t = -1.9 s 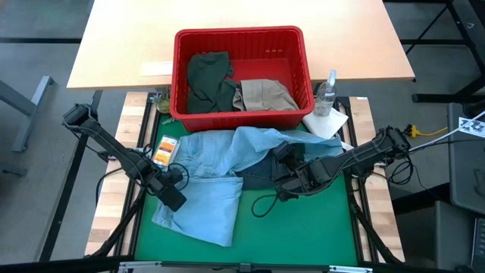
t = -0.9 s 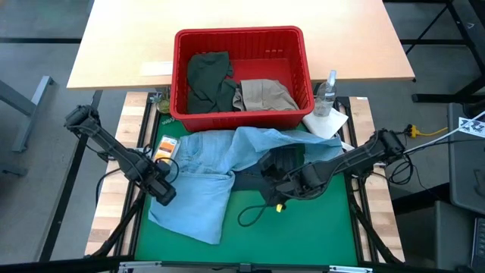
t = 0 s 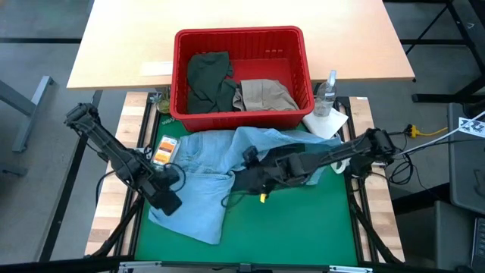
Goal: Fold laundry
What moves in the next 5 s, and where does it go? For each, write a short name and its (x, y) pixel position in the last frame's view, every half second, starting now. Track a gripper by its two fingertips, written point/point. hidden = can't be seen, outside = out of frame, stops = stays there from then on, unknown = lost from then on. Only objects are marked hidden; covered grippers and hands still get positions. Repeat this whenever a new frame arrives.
left gripper: (170, 184)/(158, 188) (185, 208)/(174, 213) (195, 223)/(184, 229) (194, 225)/(186, 231) (196, 223)/(191, 227) (210, 214)/(207, 217) (224, 205)/(223, 207) (228, 201)/(228, 203) stops
right gripper: (236, 174)/(238, 184) (231, 175)/(232, 185) (228, 177)/(229, 183) (233, 176)/(233, 179) (246, 176)/(248, 179) (269, 181)/(275, 182) (292, 186)/(301, 186) (305, 190)/(313, 190) (308, 187)/(318, 188) (310, 185)/(319, 186) (311, 182)/(321, 184)

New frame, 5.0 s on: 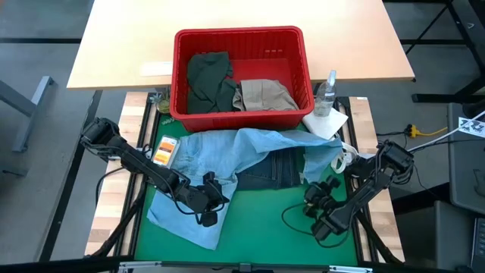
light blue jeans: (224, 174) (224, 174) (224, 174) (224, 175) (225, 176) (228, 177) (233, 177) (239, 182) (242, 184) stops
dark folded jeans: (264, 168) (264, 168) (264, 168) (264, 168) (264, 168) (264, 168) (264, 170) (270, 188) stops
left gripper: (229, 200)/(228, 202) (229, 200)/(228, 202) (229, 200)/(228, 202) (230, 198)/(229, 200) (231, 196)/(231, 198) (242, 192)/(242, 193) (249, 168)/(249, 177) (248, 167)/(249, 175) (252, 177)/(249, 186) (262, 177)/(258, 190) (269, 175)/(265, 186)
right gripper: (311, 182)/(321, 184) (311, 180)/(320, 183) (309, 174)/(312, 176) (313, 179)/(315, 180) (317, 183)/(319, 185) (330, 183)/(332, 185) (355, 190)/(357, 192) (378, 199)/(380, 202) (376, 203)/(377, 206) stops

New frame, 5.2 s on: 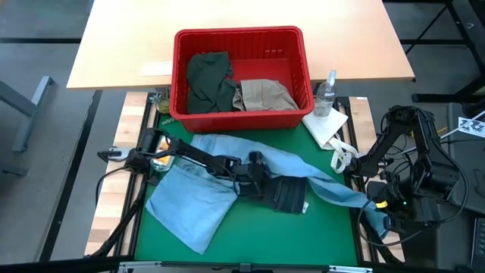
light blue jeans: (242, 184) (243, 184) (249, 182) (252, 183) (255, 184) (258, 187) (258, 187) (257, 187) (256, 187) (255, 187) (251, 187)
left gripper: (271, 174)/(268, 184) (271, 174)/(270, 176) (278, 159)/(277, 161) (276, 165)/(275, 167) (271, 174)/(271, 177) (271, 197)/(270, 199) (272, 196)/(271, 199) (276, 184)/(273, 192) (281, 179)/(279, 186) (289, 182)/(287, 189) (292, 177)/(291, 184)
right gripper: (374, 203)/(375, 206) (374, 203)/(375, 206) (374, 203)/(375, 206) (388, 202)/(390, 204) (399, 202)/(400, 204) (397, 211)/(399, 213) (394, 215)/(396, 218) (385, 215)/(387, 217) (375, 212)/(377, 214) (362, 207)/(364, 210) (337, 196)/(338, 199)

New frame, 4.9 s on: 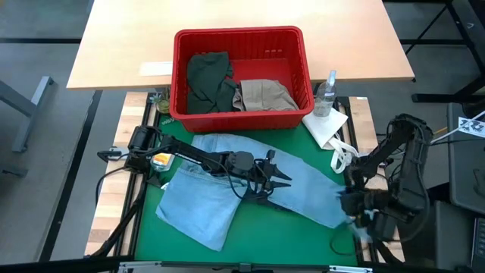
light blue jeans: (252, 187) (244, 186) stops
right gripper: (343, 200)/(345, 202) (310, 180)/(311, 183) (298, 177)/(299, 179) (293, 175)/(294, 178) (292, 176)/(293, 179) (291, 176)/(293, 180) (297, 179)/(299, 182) (308, 185)/(309, 188) (313, 195)/(316, 198) (307, 204)/(310, 205) (301, 202)/(304, 203)

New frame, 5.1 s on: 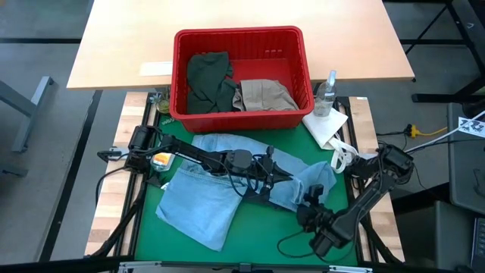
left gripper: (293, 177)/(293, 180) (293, 177)/(293, 180) (293, 179)/(293, 182) (290, 181)/(290, 184) (285, 184)/(284, 188) (279, 186)/(278, 189) (268, 186)/(268, 189) (261, 180)/(260, 183) stops
right gripper: (300, 201)/(303, 202) (297, 198)/(300, 199) (307, 204)/(310, 206) (312, 200)/(315, 202) (311, 180)/(313, 182) (305, 158)/(307, 161) (293, 154)/(296, 159) (290, 144)/(293, 152) (295, 168)/(298, 176) (299, 189)/(304, 195) (290, 198)/(297, 202)

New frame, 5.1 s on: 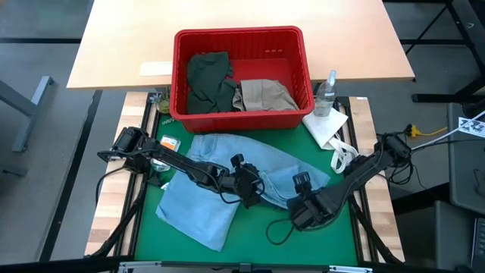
left gripper: (259, 177)/(258, 180) (259, 177)/(258, 180) (259, 177)/(258, 180) (259, 176)/(258, 180) (257, 176)/(256, 179) (252, 175)/(251, 178) (247, 175)/(247, 178) (245, 170)/(245, 173) (245, 162)/(244, 165) (248, 156)/(247, 159) (248, 155)/(247, 158)
right gripper: (288, 199)/(295, 203) (285, 201)/(292, 205) (282, 198)/(288, 202) (282, 196)/(286, 199) (278, 189)/(280, 192) (269, 175)/(271, 177) (260, 160)/(261, 163) (258, 156)/(260, 160) (262, 158)/(264, 164) (270, 174)/(274, 180) (273, 180)/(278, 187)

